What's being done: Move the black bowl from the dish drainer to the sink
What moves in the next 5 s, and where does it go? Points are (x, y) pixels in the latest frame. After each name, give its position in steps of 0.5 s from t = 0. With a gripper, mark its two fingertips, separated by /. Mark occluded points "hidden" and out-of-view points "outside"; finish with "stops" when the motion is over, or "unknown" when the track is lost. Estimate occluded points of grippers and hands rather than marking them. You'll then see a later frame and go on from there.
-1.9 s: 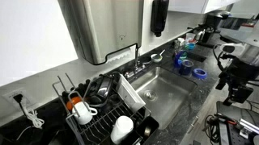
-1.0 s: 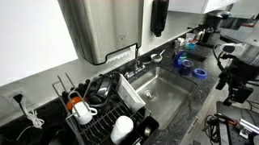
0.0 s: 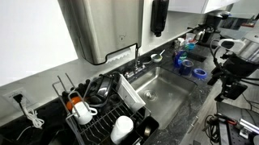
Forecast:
gripper: (210, 86)/(217, 100) (195, 81)/(203, 98) (181, 80)/(184, 95) (163, 84)/(155, 93) (151, 86)/(136, 89) (150, 86)/(135, 89) (144, 91)/(127, 94) (135, 90)/(116, 91) (126, 92)/(106, 92) (117, 90)/(97, 89) (114, 90)/(95, 87)

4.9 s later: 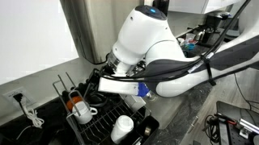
gripper: (114, 90)/(95, 87) (114, 90)/(95, 87) (114, 90)/(95, 87) (115, 89)/(96, 85) (116, 89)/(98, 85) (113, 91)/(95, 87) (105, 88)/(95, 85) (96, 82)/(88, 79) (88, 77)/(83, 75) (86, 72)/(81, 70) (92, 74)/(88, 71)

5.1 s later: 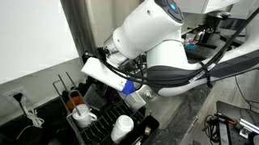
black rectangular bowl: (103, 89) (105, 93) (107, 98) (108, 93) (110, 88) (114, 84) (118, 80) (124, 75) (129, 68) (135, 61) (144, 62)
gripper: (93, 74)/(89, 72) (94, 76)/(90, 74) (95, 87)/(90, 85) (97, 81)/(92, 79) (99, 74)/(94, 71) (103, 72)/(98, 69) (108, 65)/(103, 62) (112, 54)/(107, 51) (116, 43)/(112, 39) (124, 44)/(120, 41) (134, 50)/(130, 48)

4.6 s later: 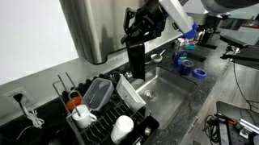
black rectangular bowl: (136, 60) (145, 62) (154, 65) (161, 67) (161, 69) (162, 72) (163, 75) (164, 77) (165, 78) (165, 80) (167, 83)
gripper: (126, 46)/(122, 43) (137, 51)/(132, 49) (145, 54)/(141, 53) (151, 58)/(147, 58) (152, 65)/(148, 64) (152, 66)/(148, 66) (152, 69)/(148, 68) (154, 74)/(150, 74) (155, 76)/(152, 76) (154, 80)/(151, 80) (155, 81)/(152, 82)

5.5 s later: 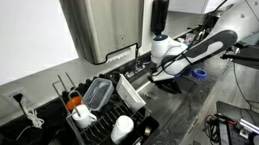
black rectangular bowl: (168, 85) (169, 88) (168, 90) (167, 90) (166, 89) (164, 90) (161, 94) stops
gripper: (158, 85)/(156, 85) (159, 87)/(157, 87) (158, 90)/(156, 91) (157, 89)/(155, 89) (157, 89)/(154, 89) (155, 90)/(152, 90) (154, 95)/(152, 96) (154, 96)/(152, 97) (154, 96)/(152, 97) (156, 96)/(152, 99) (157, 94)/(149, 99)

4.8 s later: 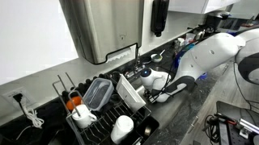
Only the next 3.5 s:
gripper: (157, 95)/(151, 99) (157, 92)/(148, 97) (159, 88)/(150, 94) (164, 86)/(155, 92) (171, 82)/(162, 89) (178, 80)/(170, 88) (186, 79)/(179, 88) (188, 80)/(183, 88)

